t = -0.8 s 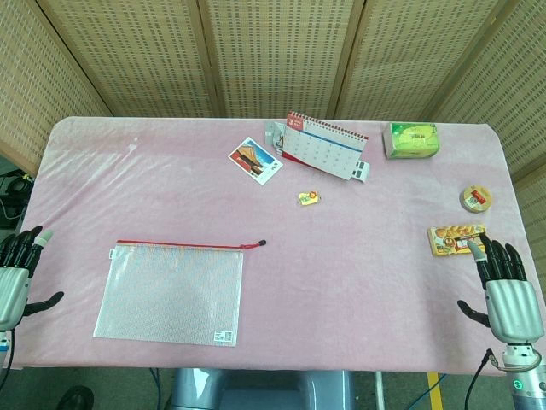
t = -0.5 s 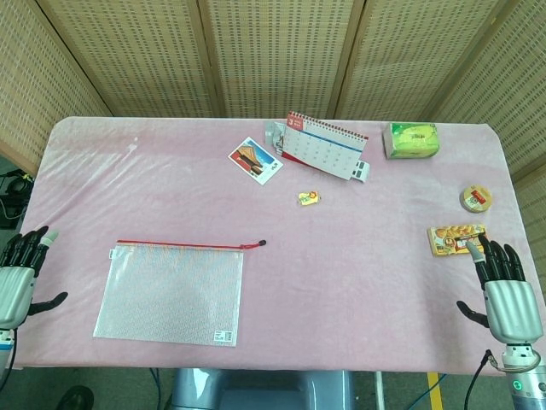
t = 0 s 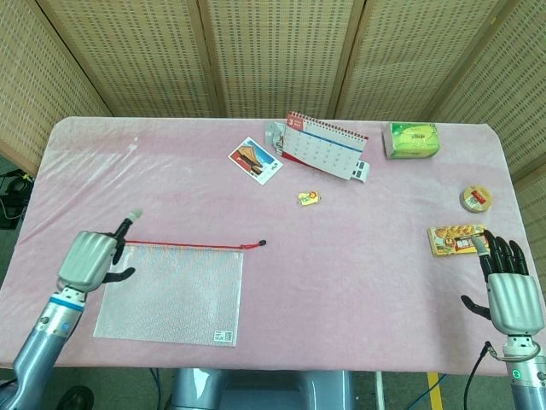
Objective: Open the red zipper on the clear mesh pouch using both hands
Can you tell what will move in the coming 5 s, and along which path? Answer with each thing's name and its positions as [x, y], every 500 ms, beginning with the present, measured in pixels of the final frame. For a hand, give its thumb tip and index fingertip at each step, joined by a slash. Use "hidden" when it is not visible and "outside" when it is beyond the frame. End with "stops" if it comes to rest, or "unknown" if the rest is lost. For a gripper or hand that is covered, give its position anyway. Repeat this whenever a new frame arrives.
clear mesh pouch with red zipper: [172, 293] [172, 293] [172, 293] [172, 293] [172, 293] [172, 293] [172, 293] [172, 293] [173, 292] [185, 287] [203, 280]
left robot hand: [134, 270]/[140, 211] [205, 259]/[213, 228] [239, 252]/[246, 236] [244, 251]/[249, 237] [249, 250]/[253, 239] [251, 250]/[254, 240] [252, 249]/[256, 242] [253, 247]/[256, 243] [254, 243]/[257, 239] [259, 237]/[262, 234] [267, 234]/[271, 231]
right robot hand: [462, 296]/[474, 238] [470, 292]/[485, 234] [473, 290]/[489, 231] [473, 289]/[489, 230] [473, 289]/[489, 230] [473, 290]/[489, 231] [473, 290]/[489, 231] [474, 290]/[490, 231] [474, 290]/[489, 231] [452, 294]/[463, 237] [385, 288]/[381, 241]

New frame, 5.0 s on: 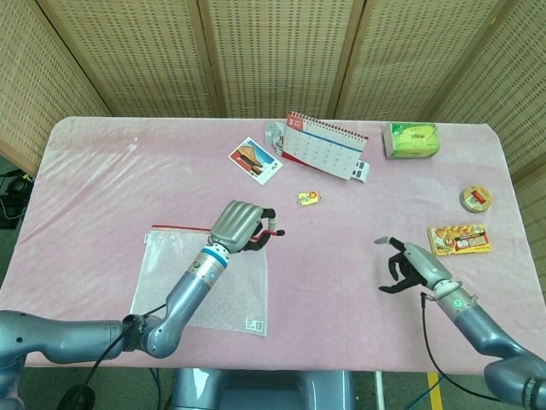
clear mesh pouch with red zipper: [204, 279] [217, 274] [224, 272] [231, 271] [236, 270] [239, 268] [247, 263] [252, 261] [262, 251] [273, 237] [278, 231]
left robot hand: [268, 234]/[271, 231] [278, 232]/[282, 229] [287, 233]/[290, 230] [293, 233]/[296, 229] [298, 233]/[301, 228] [297, 234]/[301, 229] [291, 230]/[296, 226] [277, 219]/[281, 216] [248, 202]/[251, 199] [207, 186]/[211, 183] [183, 182]/[185, 178]
right robot hand: [381, 288]/[375, 242] [326, 272]/[322, 238] [304, 256]/[306, 228] [295, 253]/[302, 226] [289, 250]/[299, 224] [295, 246]/[300, 227] [296, 241]/[302, 233] [298, 236]/[304, 233] [312, 225]/[318, 222] [333, 214]/[340, 211] [342, 211]/[350, 209]

